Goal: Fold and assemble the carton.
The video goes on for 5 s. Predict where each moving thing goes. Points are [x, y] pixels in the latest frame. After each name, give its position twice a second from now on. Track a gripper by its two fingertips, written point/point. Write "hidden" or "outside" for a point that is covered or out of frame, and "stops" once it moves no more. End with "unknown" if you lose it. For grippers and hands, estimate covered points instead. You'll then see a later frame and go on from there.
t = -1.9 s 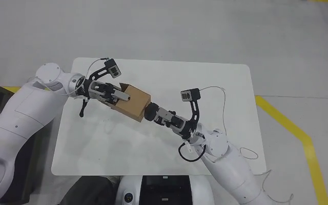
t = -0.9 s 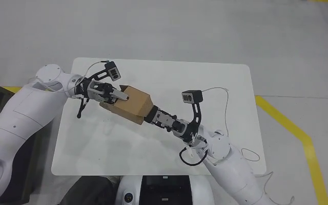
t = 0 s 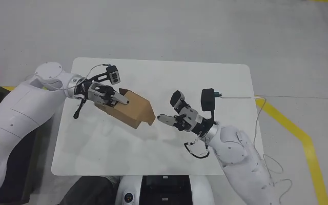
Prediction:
brown cardboard carton: [128, 109] [127, 110] [127, 112] [127, 112] [125, 110] [120, 103] [132, 99] [140, 101] [146, 105] [149, 107] [151, 108]
robot's left gripper: [129, 103]/[129, 103] [130, 104]/[129, 104] [131, 106]/[131, 106] [132, 106]/[132, 106] [131, 105]/[131, 105] [123, 100]/[123, 100] [139, 99]/[139, 99] [148, 105]/[148, 106] [144, 104]/[160, 115] [150, 105]/[164, 114] [148, 85]/[152, 85]
robot's right gripper: [159, 119]/[170, 95] [150, 122]/[168, 96] [146, 120]/[165, 96] [142, 118]/[164, 94] [143, 117]/[164, 94] [150, 124]/[168, 99] [157, 133]/[169, 105] [171, 131]/[182, 108] [175, 128]/[185, 107] [180, 126]/[188, 106] [181, 127]/[188, 107]

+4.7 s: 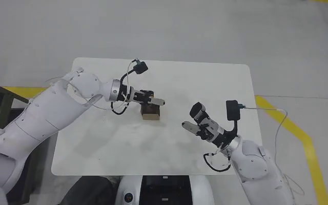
brown cardboard carton: [150, 108] [151, 108] [152, 108] [152, 108] [153, 109] [154, 112] [155, 116] [157, 117] [159, 117] [162, 113] [166, 109]
robot's left gripper: [153, 98]/[164, 104] [139, 75]/[142, 73] [117, 64]/[114, 59] [103, 58]/[98, 57] stops
robot's right gripper: [183, 125]/[191, 106] [171, 128]/[182, 108] [137, 122]/[160, 108] [126, 108]/[152, 100] [139, 106]/[139, 106] [142, 117]/[142, 116] [138, 125]/[160, 107] [128, 157]/[148, 133] [140, 137]/[161, 128] [155, 115]/[179, 111] [153, 116]/[180, 114]

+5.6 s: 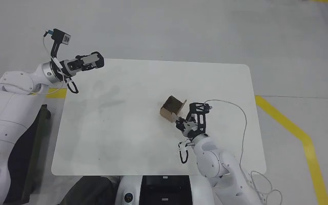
brown cardboard carton: [172, 109] [175, 108] [176, 105] [172, 101] [161, 103] [159, 101] [161, 97] [161, 96] [163, 92] stops
robot's left gripper: [103, 58]/[98, 57] [103, 58]/[98, 57] [103, 58]/[98, 57] [103, 58]/[98, 57] [103, 58]/[98, 57] [111, 68]/[107, 70] [129, 86]/[126, 92] [130, 86]/[127, 92] [137, 82]/[136, 108] [142, 81]/[143, 117] [141, 81]/[144, 116]
robot's right gripper: [171, 114]/[188, 115] [176, 110]/[190, 111] [179, 105]/[190, 107] [183, 102]/[183, 102] [175, 103]/[175, 103] [176, 105]/[176, 105] [177, 102]/[177, 102] [177, 101]/[177, 101] [179, 98]/[179, 98] stops

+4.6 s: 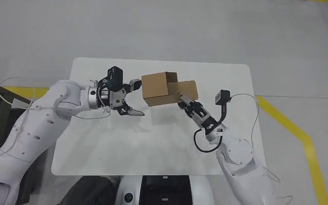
brown cardboard carton: [166, 90] [164, 93] [166, 92] [165, 93] [165, 93] [164, 94] [161, 95] [163, 103] [166, 112] [168, 118] [170, 121]
robot's left gripper: [142, 82]/[143, 117] [141, 80]/[145, 115] [146, 84]/[148, 118] [150, 83]/[151, 116] [152, 84]/[152, 117] [154, 88]/[155, 113] [151, 88]/[152, 110] [152, 96]/[152, 118] [156, 104]/[153, 128] [158, 109]/[154, 133] [161, 112]/[155, 136]
robot's right gripper: [181, 96]/[181, 96] [179, 98]/[179, 98] [180, 98]/[180, 98] [179, 99]/[179, 99] [179, 99]/[178, 99] [179, 99]/[179, 99] [192, 93]/[186, 102] [191, 97]/[190, 97] [178, 107]/[178, 107] [169, 116]/[169, 116] [163, 118]/[163, 118]

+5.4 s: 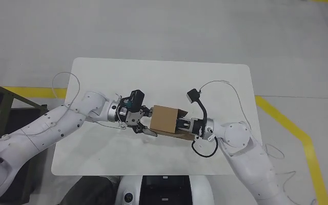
robot's left gripper: [162, 113]/[156, 137] [162, 112]/[157, 136] [162, 112]/[157, 136] [164, 113]/[158, 137] [159, 104]/[151, 139] [146, 87]/[141, 122] [154, 90]/[149, 122] [158, 90]/[154, 122] [154, 88]/[151, 120] [154, 91]/[151, 123] [156, 90]/[153, 123]

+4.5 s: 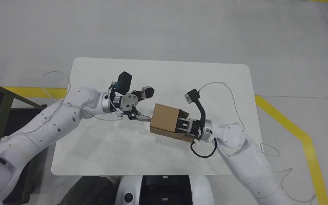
brown cardboard carton: [171, 122] [168, 122] [167, 120] [167, 120] [168, 120] [167, 119] [166, 118] [166, 116] [166, 115] [160, 108] [157, 105]
robot's left gripper: [154, 90]/[151, 122] [156, 90]/[153, 123] [153, 86]/[150, 119] [150, 91]/[147, 124] [152, 101]/[145, 136] [153, 103]/[144, 139] [155, 101]/[146, 137] [158, 103]/[149, 138] [158, 105]/[152, 133] [149, 98]/[144, 124] [142, 92]/[140, 116]
robot's right gripper: [156, 118]/[156, 118] [154, 119]/[154, 119] [156, 118]/[156, 118] [157, 117]/[157, 117] [157, 117]/[157, 117] [156, 117]/[156, 117] [156, 116]/[156, 116] [156, 113]/[156, 113] [155, 113]/[155, 113] [170, 104]/[165, 106] [177, 104]/[170, 107]

